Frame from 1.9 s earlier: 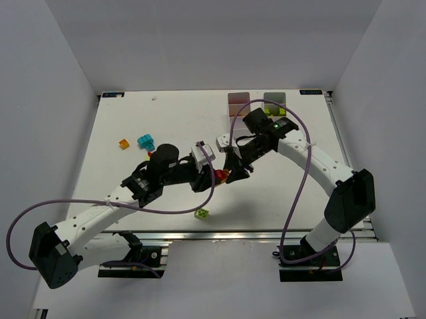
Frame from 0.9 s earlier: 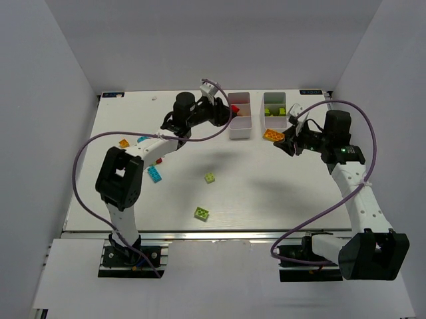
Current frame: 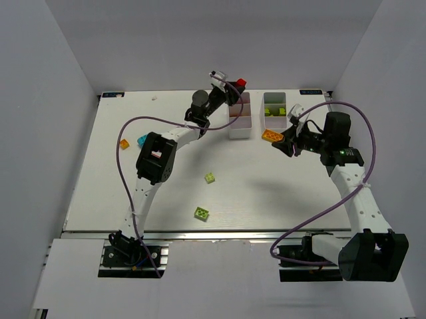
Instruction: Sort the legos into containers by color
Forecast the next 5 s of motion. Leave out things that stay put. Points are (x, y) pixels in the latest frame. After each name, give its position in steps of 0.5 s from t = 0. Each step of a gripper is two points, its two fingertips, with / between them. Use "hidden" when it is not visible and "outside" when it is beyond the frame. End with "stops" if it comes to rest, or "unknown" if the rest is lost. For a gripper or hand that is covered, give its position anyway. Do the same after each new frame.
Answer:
small red brick: (241, 83) (237, 88) (236, 89) (236, 87) hidden hidden (232, 102) hidden hidden hidden (232, 102)
long orange brick: (272, 136) (272, 136) (272, 136) (272, 136) (271, 136) (268, 130) (258, 109) (247, 111) (236, 114) stops
robot's left gripper: (238, 83)/(243, 86) (234, 85)/(239, 89) (234, 86)/(239, 89) (232, 86)/(239, 89) (231, 87)/(240, 91) (227, 86)/(234, 89) (169, 98)/(185, 97) (157, 153)/(173, 148) (156, 160)/(171, 155) (154, 155)/(169, 147) (143, 167)/(154, 157)
robot's right gripper: (272, 143)/(277, 136) (272, 143)/(276, 136) (271, 143)/(276, 136) (271, 143)/(275, 137) (271, 143)/(275, 137) (271, 142)/(275, 135) (258, 112)/(261, 104) (247, 114)/(248, 107) (243, 117)/(243, 109) (244, 119)/(247, 100) (251, 129)/(253, 123)

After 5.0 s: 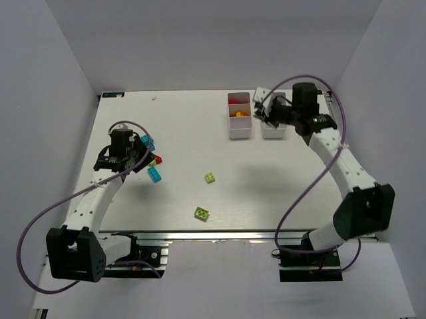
small orange brick: hidden hidden (124, 144) (124, 144) (148, 134) (217, 119) hidden hidden (234, 115) hidden hidden
robot's left gripper: (147, 162)/(155, 156) (119, 160)/(131, 145) (115, 147)/(125, 135) (119, 147)/(125, 141) (136, 140)/(142, 136) (235, 115)/(241, 113) (235, 103)/(241, 101) (232, 107)/(239, 104) (231, 105)/(240, 102) (180, 110)/(193, 104) (140, 156)/(157, 145)
robot's right gripper: (253, 116)/(254, 114) (248, 158)/(252, 142) (247, 158)/(251, 142) (247, 156)/(252, 140) (254, 144)/(254, 144) (275, 134)/(275, 134) (278, 135)/(278, 135) (278, 135)/(278, 135) (277, 137)/(277, 137) (257, 158)/(262, 145) (226, 151)/(235, 140)

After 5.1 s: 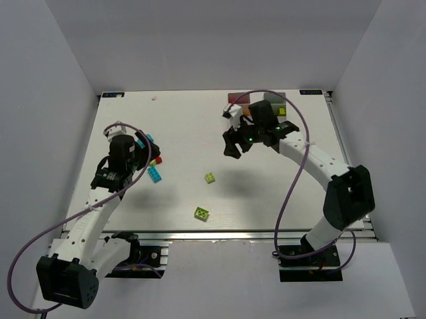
long red brick: (155, 158) (155, 158) (156, 158) (162, 156) (182, 151) (202, 146) (204, 145) (204, 144) (204, 144) (209, 140) (226, 127)
pale green brick: (150, 161) (151, 161) (151, 161) (158, 160) (178, 155) (197, 149) (200, 148) (200, 148) (200, 148) (205, 144) (222, 132)
robot's left gripper: (140, 158)/(157, 147) (140, 166)/(159, 155) (143, 164)/(158, 153) (148, 162)/(156, 155) (175, 143)/(182, 136) (199, 148)/(205, 140) (201, 148)/(206, 140) (202, 147)/(208, 139) (203, 147)/(208, 140) (197, 147)/(208, 134) (200, 132)/(208, 129)
robot's right gripper: (224, 154)/(233, 142) (213, 162)/(218, 149) (218, 160)/(223, 146) (220, 157)/(225, 143) (211, 154)/(219, 145) (205, 142)/(218, 140) (203, 146)/(215, 144) (203, 148)/(214, 146) (204, 148)/(209, 147) (210, 146)/(215, 145) (231, 131)/(232, 130)

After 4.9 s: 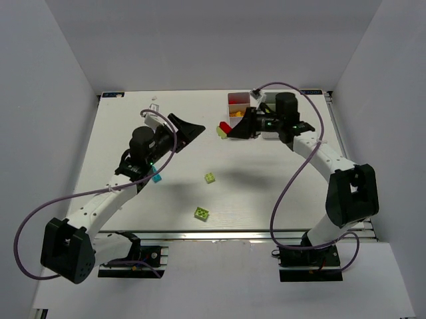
long red brick: (226, 128) (228, 124) (223, 127) (220, 130) (229, 106) (241, 95) (245, 100) hidden hidden hidden hidden
pale green brick: (222, 132) (223, 128) (219, 133) (216, 137) (214, 142) (210, 147) (206, 150) stops
robot's left gripper: (194, 136)/(204, 127) (208, 128)/(212, 129) (211, 127)/(212, 129) (212, 129)/(212, 130) (211, 137)/(211, 137) (203, 140)/(206, 140) (199, 143)/(202, 143) stops
robot's right gripper: (226, 135)/(229, 134) (230, 130)/(230, 129) (224, 134)/(223, 133) (223, 136)/(222, 135) (237, 116)/(237, 114) (245, 101)/(250, 96) (252, 106)/(255, 99) (244, 104)/(246, 97) (246, 102)/(247, 94) stops

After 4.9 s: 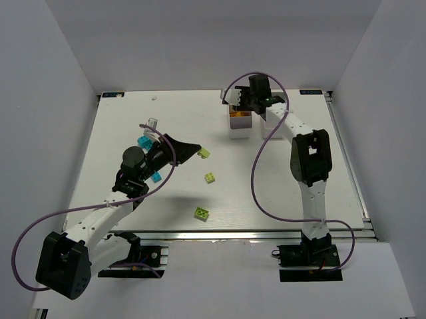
pale green brick: (204, 153) (205, 152) (207, 151) (209, 152) (208, 152) (209, 154) (223, 143) (240, 128) (251, 127) (262, 126) (268, 125)
robot's left gripper: (197, 146)/(200, 146) (198, 143)/(200, 143) (200, 142)/(202, 144) (203, 144)/(205, 147) (204, 145)/(205, 147) (201, 143)/(205, 146) (185, 135)/(197, 134) (163, 149)/(180, 141) (163, 157)/(180, 148) (164, 159)/(180, 150) (165, 166)/(171, 162)
robot's right gripper: (246, 103)/(247, 92) (240, 120)/(246, 98) (226, 161)/(225, 147) (215, 157)/(213, 147) (209, 153)/(208, 146) (208, 153)/(207, 149) (220, 149)/(221, 144) (240, 132)/(242, 125) (276, 125)/(278, 119) (276, 125)/(278, 117) (276, 123)/(279, 113)

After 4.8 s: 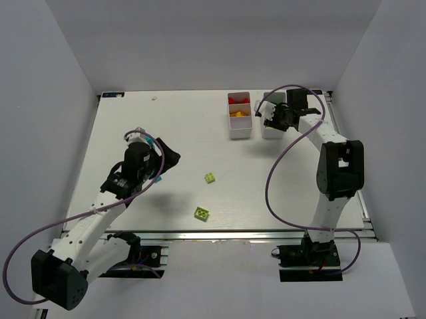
square lime green brick: (210, 177) (210, 177) (210, 177) (210, 177) hidden hidden hidden hidden (274, 120) (271, 121) hidden
robot's left gripper: (163, 164)/(178, 155) (157, 174)/(169, 166) (152, 183)/(167, 172) (146, 187)/(160, 174) (145, 188)/(158, 175) (143, 189)/(157, 176) (143, 189)/(156, 176) (145, 189)/(158, 176) (149, 188)/(161, 176) stops
robot's right gripper: (276, 125)/(278, 115) (263, 138)/(266, 118) (224, 177)/(228, 162) (207, 177)/(223, 167) (204, 177)/(218, 169) (204, 180)/(215, 173) (208, 177)/(214, 173) (240, 145)/(244, 139) (274, 124)/(277, 117) (273, 123)/(275, 117) (269, 128)/(274, 113)

